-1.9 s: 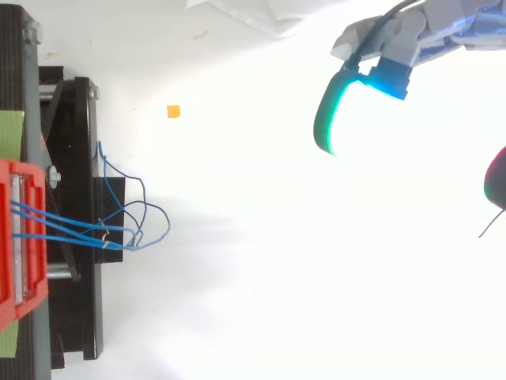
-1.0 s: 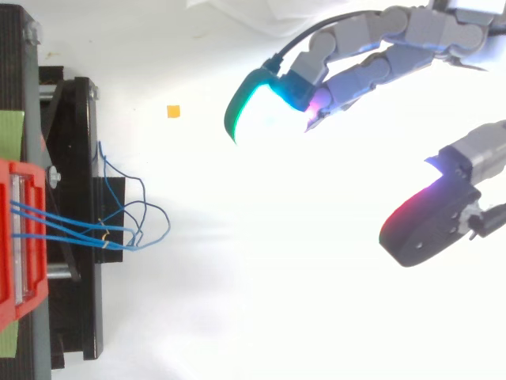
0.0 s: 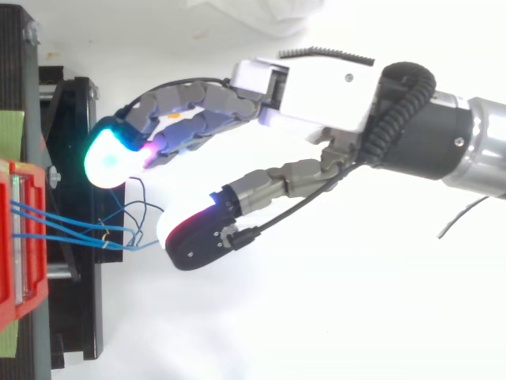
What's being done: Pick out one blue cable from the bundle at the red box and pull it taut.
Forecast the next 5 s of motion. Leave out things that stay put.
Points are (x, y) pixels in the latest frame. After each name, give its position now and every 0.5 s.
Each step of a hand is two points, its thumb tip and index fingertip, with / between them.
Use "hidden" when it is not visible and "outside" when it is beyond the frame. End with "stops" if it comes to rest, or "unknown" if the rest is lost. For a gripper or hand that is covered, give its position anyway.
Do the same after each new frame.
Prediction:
blue cable: (107, 215) (107, 215) (107, 218) (107, 225) (108, 235) (112, 247) (115, 257) (118, 254) (122, 237) (124, 232) (125, 221)
blue cable: (109, 230) (109, 230) (109, 232) (108, 237) (109, 246) (113, 258) (116, 268) (118, 264) (121, 246) (123, 241) (122, 229)
blue cable: (99, 225) (99, 225) (99, 226) (99, 230) (100, 238) (103, 253) (106, 265) (108, 263) (110, 248) (112, 243) (110, 232)
robot hand: (164, 245)/(104, 182) (147, 258)/(95, 207) (144, 301)/(79, 253) (143, 312)/(79, 267) (141, 322)/(83, 284) (136, 329)/(94, 305) (132, 333)/(104, 323) (131, 321)/(110, 322) (135, 303)/(117, 298) (140, 299)/(116, 291) (133, 278)/(117, 277)

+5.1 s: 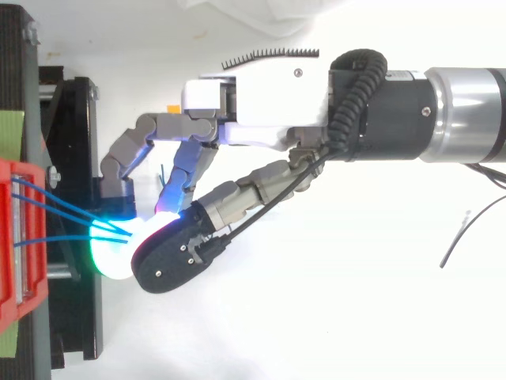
blue cable: (125, 218) (133, 221) (141, 223) (140, 218) (140, 217) (142, 216) (138, 207) (139, 209) (139, 207) (143, 206) (146, 204)
blue cable: (122, 226) (129, 229) (136, 231) (135, 224) (136, 224) (137, 226) (133, 208) (133, 211) (131, 217) (135, 214) (139, 210)
blue cable: (109, 230) (115, 233) (121, 237) (118, 234) (118, 234) (112, 258) (104, 252) (103, 252) (103, 251) (102, 247) (102, 244)
robot hand: (131, 272)/(118, 274) (147, 286)/(126, 275) (162, 300)/(134, 277) (145, 271)/(132, 273) (141, 270)/(129, 269) (170, 295)/(136, 266) (130, 249)/(120, 261) (124, 251)/(123, 263) (153, 272)/(134, 256) (150, 262)/(139, 252) (148, 251)/(145, 247)

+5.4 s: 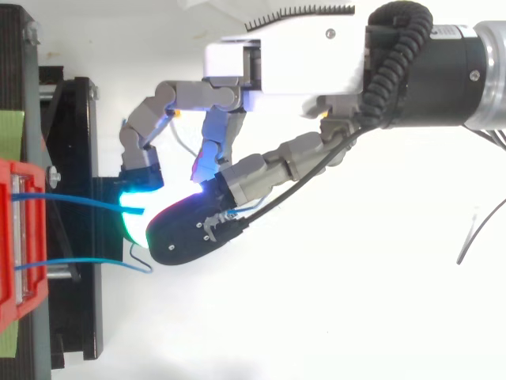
blue cable: (149, 203) (157, 210) (160, 214) (153, 215) (151, 214) (150, 214) (151, 213) (152, 212) (153, 212) (157, 213) (168, 215)
blue cable: (142, 207) (148, 224) (149, 235) (143, 236) (141, 237) (141, 236) (141, 234) (142, 235) (143, 236) (148, 237) (157, 237)
blue cable: (101, 241) (101, 238) (101, 236) (101, 235) (100, 228) stops
robot hand: (146, 243)/(149, 244) (173, 266)/(160, 246) (183, 275)/(161, 247) (168, 262)/(145, 246) (162, 258)/(142, 244) (159, 256)/(145, 244) (162, 257)/(145, 244) (159, 253)/(147, 243) (157, 250)/(150, 242) (173, 249)/(168, 241) (208, 249)/(202, 241)

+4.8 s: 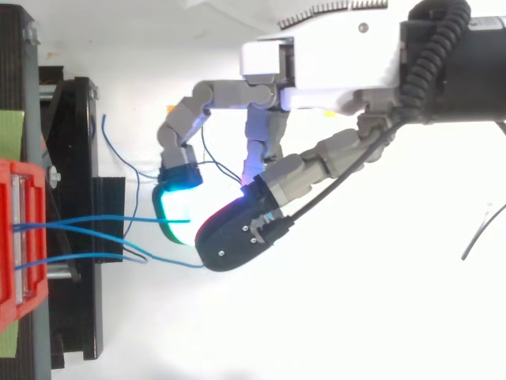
blue cable: (162, 214) (174, 217) (172, 211) (162, 199) (161, 203) (159, 206) (169, 220) (188, 236) (190, 205) (189, 196) (188, 195)
blue cable: (153, 237) (160, 238) (159, 245) (152, 234) (148, 233) (145, 233) (149, 244) (157, 255) (161, 236) (160, 230) (160, 228)
blue cable: (100, 225) (100, 225) (100, 225) (100, 225) (100, 225) (100, 225) (98, 229) (95, 235) stops
robot hand: (195, 248)/(189, 241) (221, 248)/(216, 243) (219, 231)/(213, 244) (212, 213)/(203, 234) (215, 219)/(204, 235) (214, 228)/(200, 237) (234, 246)/(220, 251) (275, 267)/(259, 265) (282, 219)/(264, 227) (281, 207)/(262, 217) (281, 207)/(261, 215)

